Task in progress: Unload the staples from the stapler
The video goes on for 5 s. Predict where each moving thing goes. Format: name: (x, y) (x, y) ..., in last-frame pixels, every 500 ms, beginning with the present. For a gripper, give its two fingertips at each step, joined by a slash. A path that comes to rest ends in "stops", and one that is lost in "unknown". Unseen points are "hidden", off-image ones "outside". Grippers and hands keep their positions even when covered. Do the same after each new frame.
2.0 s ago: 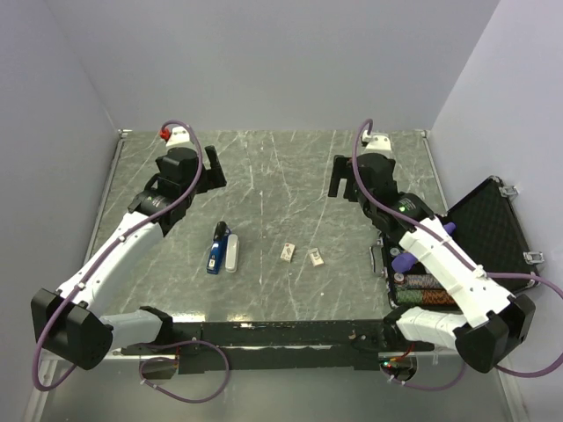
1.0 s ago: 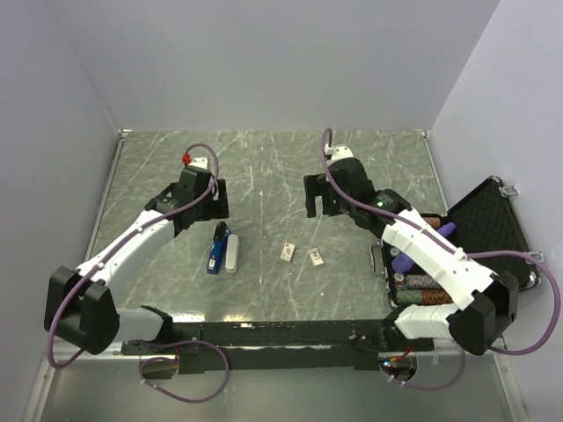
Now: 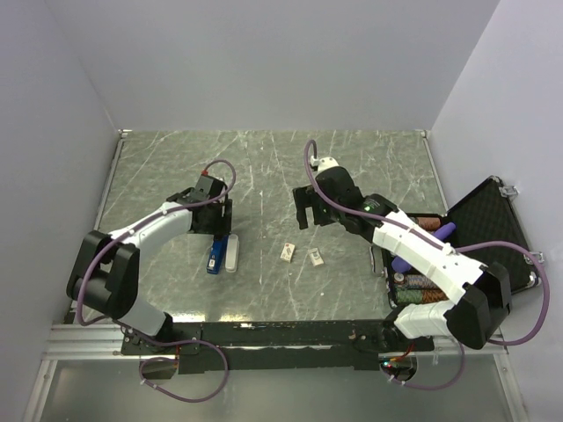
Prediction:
blue stapler: (217, 248) (217, 248) (216, 247) (220, 228) (249, 247) (264, 272) (266, 275) (266, 276) (264, 277) (262, 278) (255, 276)
robot's left gripper: (203, 232)/(226, 233) (210, 234)/(226, 235) (214, 232)/(223, 233) (215, 215)/(223, 217) (245, 229)/(250, 233) (265, 255)/(266, 261) (267, 259)/(267, 265) stops
robot's right gripper: (299, 217)/(327, 209) (297, 221)/(325, 212) (297, 222)/(324, 214) (296, 218)/(324, 207) (293, 233)/(310, 214) (285, 246)/(287, 233) (279, 254)/(278, 242) (274, 260)/(273, 251) (273, 261)/(272, 252) (273, 259)/(273, 257) (280, 272)/(280, 269)

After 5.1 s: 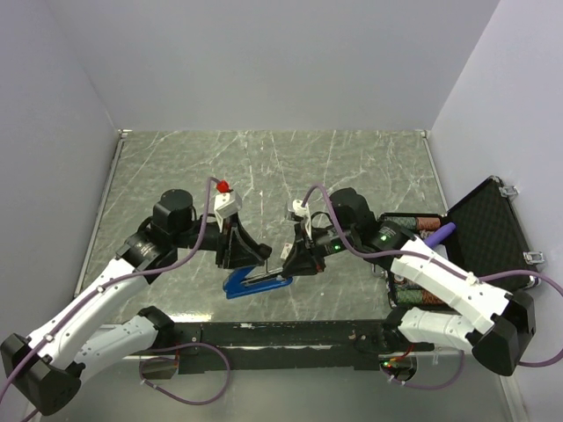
blue stapler: (252, 276) (250, 268) (254, 267) (254, 263) (254, 258) (254, 256) (251, 252) (249, 247) (248, 239) (247, 234) (245, 235)
robot's left gripper: (264, 253)/(264, 261) (267, 246)/(267, 253) (270, 247)/(271, 255) (270, 244)/(272, 251) (268, 236)/(271, 243) (266, 233)/(270, 239) (263, 222)/(268, 227) (258, 207)/(264, 211) (257, 188)/(263, 191) (252, 180)/(260, 181) (251, 183)/(259, 183)
robot's right gripper: (281, 274)/(281, 271) (278, 270)/(278, 266) (277, 262)/(279, 254) (283, 246)/(284, 244) (278, 241)/(278, 241) (272, 239)/(272, 239) (272, 248)/(272, 248) (263, 251)/(263, 251) (256, 254)/(256, 254) (249, 251)/(249, 251) (245, 252)/(245, 252)

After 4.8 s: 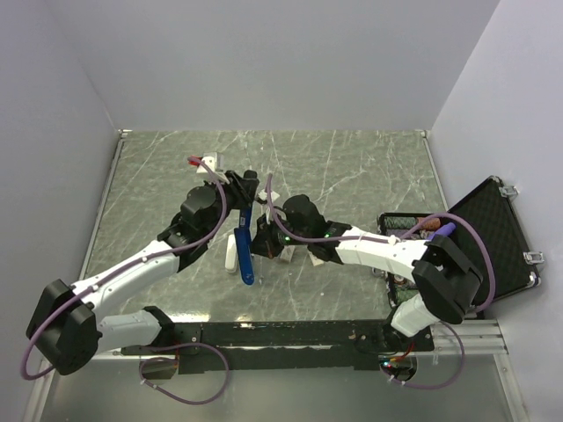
blue stapler: (245, 232) (245, 237) (247, 229) (247, 221) (243, 222) (245, 220) (250, 213) (249, 210) (235, 196) (219, 187) (215, 196)
robot's left gripper: (250, 180)/(258, 180) (253, 186)/(261, 186) (248, 186)/(256, 187) (235, 187)/(243, 187) (229, 186)/(237, 186) (235, 189)/(242, 189) (245, 195)/(253, 196) (247, 198)/(254, 199) (237, 184)/(246, 184) (211, 169)/(219, 168) (210, 182)/(218, 182)
robot's right gripper: (246, 251)/(246, 251) (244, 251)/(244, 251) (255, 242)/(255, 242) (277, 232)/(277, 232) (270, 249)/(270, 249) (264, 243)/(264, 243) (264, 232)/(264, 232) (270, 215)/(270, 215) (284, 223)/(284, 223) (286, 227)/(286, 227) (288, 227)/(290, 225)

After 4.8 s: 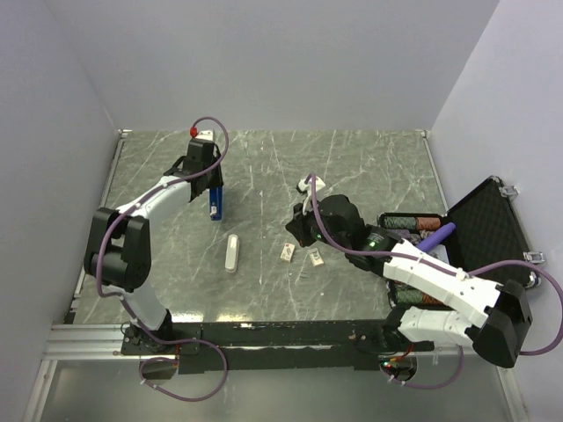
white stapler: (232, 253) (232, 253) (232, 253) (232, 253) (232, 253) (232, 253) (232, 253) (233, 254) (237, 252) (253, 251) (265, 263)
robot's left gripper: (210, 180)/(218, 179) (211, 187)/(218, 186) (206, 189)/(222, 187) (213, 184)/(235, 182) (225, 222)/(247, 223) (221, 237)/(242, 237) (226, 242)/(241, 243) (228, 243)/(239, 244) (234, 244)/(242, 245) (256, 237)/(263, 239) (271, 247)/(275, 252)
robot's right gripper: (287, 225)/(287, 225) (287, 228)/(295, 223) (287, 229)/(298, 222) (286, 230)/(299, 223) (289, 232)/(302, 224) (288, 233)/(301, 225) (288, 234)/(301, 225) (288, 234)/(301, 226) (289, 234)/(303, 226) (294, 242)/(307, 231) (291, 255)/(299, 240)

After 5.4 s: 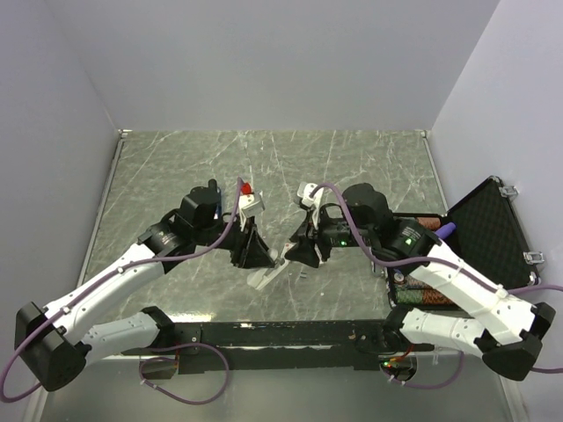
white stapler: (267, 270) (267, 273) (267, 274) (264, 277) (258, 276) (256, 262) (256, 249) (254, 243) stops
robot's left gripper: (273, 257)/(275, 264) (272, 260)/(273, 267) (272, 262)/(273, 269) (271, 265)/(271, 272) (271, 263)/(271, 270) (270, 238)/(272, 245) (270, 231)/(272, 238) (261, 220)/(266, 225) (260, 222)/(266, 226) (261, 222)/(267, 225) (258, 218)/(264, 221)
robot's right gripper: (285, 255)/(290, 239) (280, 262)/(283, 248) (277, 266)/(278, 255) (275, 269)/(275, 266) (275, 273)/(275, 270) (277, 285)/(277, 285) (278, 282)/(278, 282) (281, 253)/(281, 253) (273, 231)/(273, 231) (264, 231)/(264, 231) (261, 242)/(261, 242)

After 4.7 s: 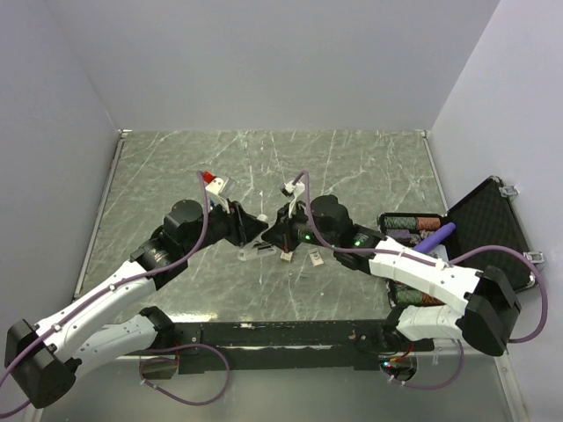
white stapler: (255, 242) (252, 245) (248, 252) (244, 260) (241, 264) (240, 265) (240, 261) (242, 245) (243, 226) (243, 217) (242, 193)
robot's left gripper: (261, 221)/(267, 224) (256, 219)/(262, 221) (251, 226)/(258, 227) (246, 233)/(254, 233) (246, 234)/(253, 234) (245, 233)/(253, 233) (244, 232)/(252, 232) (243, 225)/(250, 225) (241, 212)/(250, 212) (245, 199)/(255, 199) (231, 196)/(239, 195)
robot's right gripper: (262, 236)/(262, 236) (258, 245)/(258, 245) (252, 254)/(252, 254) (249, 268)/(249, 268) (246, 272)/(246, 272) (244, 278)/(244, 278) (245, 279)/(245, 279) (256, 270)/(256, 270) (269, 260)/(269, 260) (276, 255)/(276, 255) (282, 254)/(282, 254)

